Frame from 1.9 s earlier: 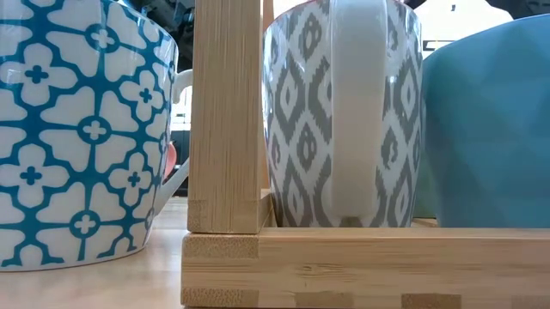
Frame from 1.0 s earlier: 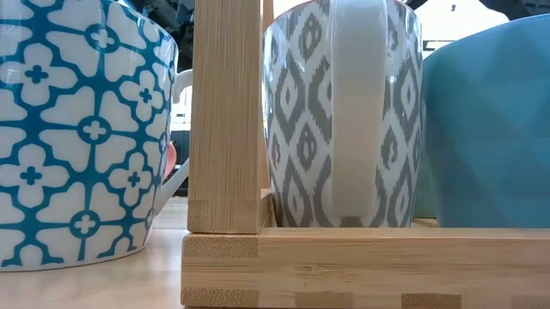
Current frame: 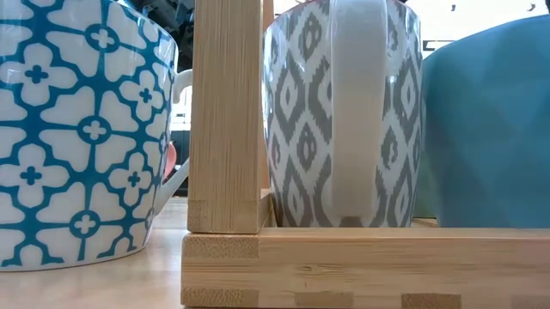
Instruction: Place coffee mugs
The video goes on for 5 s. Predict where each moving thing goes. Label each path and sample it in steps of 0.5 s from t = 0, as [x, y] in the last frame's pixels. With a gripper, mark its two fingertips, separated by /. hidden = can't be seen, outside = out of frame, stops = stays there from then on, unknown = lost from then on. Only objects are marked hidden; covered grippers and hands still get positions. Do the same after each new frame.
red and white patterned mug: hidden hidden [431, 12] [502, 7] [544, 3] hidden hidden hidden hidden hidden hidden

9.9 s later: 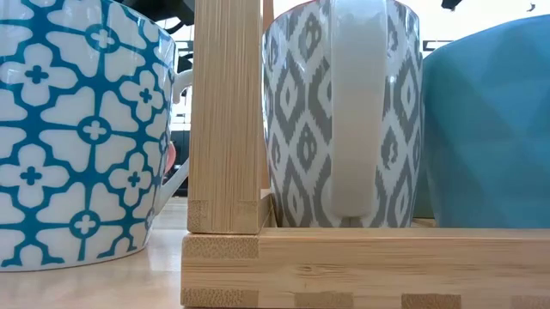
pink mug: [158, 160] [158, 159] hidden hidden hidden hidden [207, 154] [199, 158] [197, 160] [197, 163] [197, 169]
left gripper: outside outside outside outside [208, 133]/[225, 133] [213, 137]/[230, 137] [200, 144]/[217, 144] [191, 148]/[208, 148] [189, 149]/[206, 149] [189, 151]/[206, 151] [189, 155]/[206, 155]

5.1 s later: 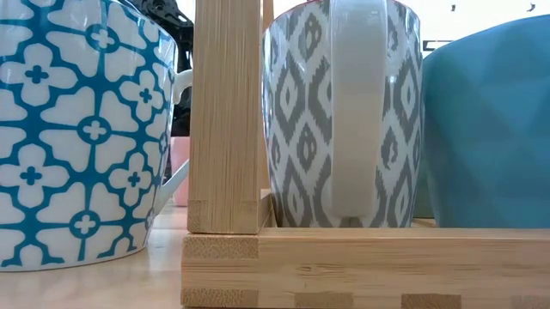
pink mug: [198, 171] [199, 172] [199, 172] [199, 172] [200, 172] [203, 171] [208, 170] [214, 168] hidden hidden hidden
left gripper: [189, 156]/[206, 156] [179, 151]/[211, 151] [163, 129]/[202, 129] outside outside outside outside outside outside outside outside

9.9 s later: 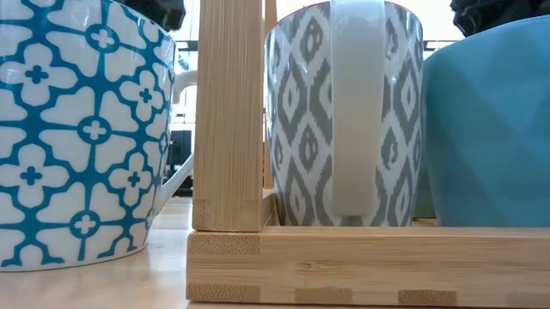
blue floral mug: [76, 133] [76, 133] [76, 133] [77, 133] [62, 105] [48, 76] [10, 13] hidden [297, 0] hidden hidden

